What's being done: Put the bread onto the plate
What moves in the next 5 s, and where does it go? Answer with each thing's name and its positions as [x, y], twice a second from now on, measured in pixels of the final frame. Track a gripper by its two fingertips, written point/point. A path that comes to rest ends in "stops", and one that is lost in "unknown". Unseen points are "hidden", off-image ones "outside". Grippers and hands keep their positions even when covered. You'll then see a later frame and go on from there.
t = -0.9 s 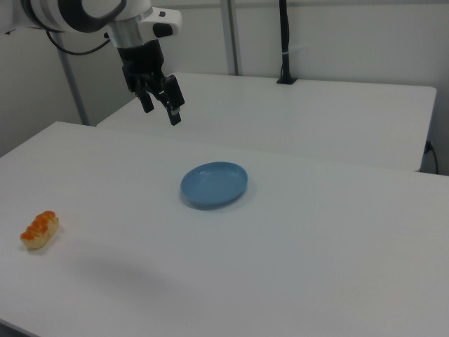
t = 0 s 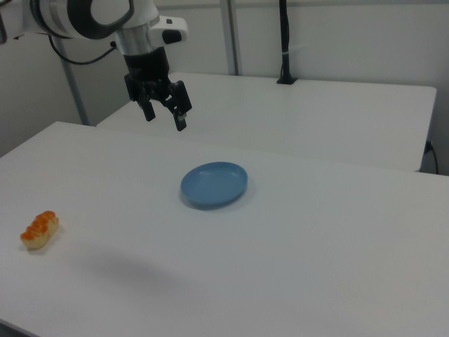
orange-topped bread: [40, 230] [40, 230] [40, 230] [40, 230] [40, 230] [40, 230] [40, 230] [40, 230] [40, 230] [41, 227] [45, 218]
gripper: [181, 128]/[153, 120] [182, 129]/[153, 121] [183, 129]/[154, 121] [183, 129]/[154, 121] [180, 128]/[152, 120] [116, 124]/[87, 120] [63, 156]/[32, 153] [45, 185]/[16, 182] [41, 212]/[15, 209] [53, 223]/[30, 221] [49, 222]/[40, 221]

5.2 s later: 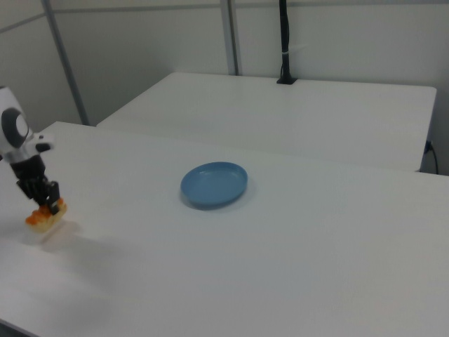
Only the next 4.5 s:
orange-topped bread: [46, 215] [95, 163] [151, 158] [196, 162] [208, 175] [213, 178] [215, 179] stops
gripper: [55, 212]/[46, 210] [102, 161]/[94, 159] [171, 147]/[162, 144] [207, 158]/[199, 154] [217, 173]/[209, 169] [223, 175]/[205, 168] [226, 153]/[208, 143] [190, 113]/[176, 99] [167, 119]/[146, 108] [177, 120]/[150, 112]

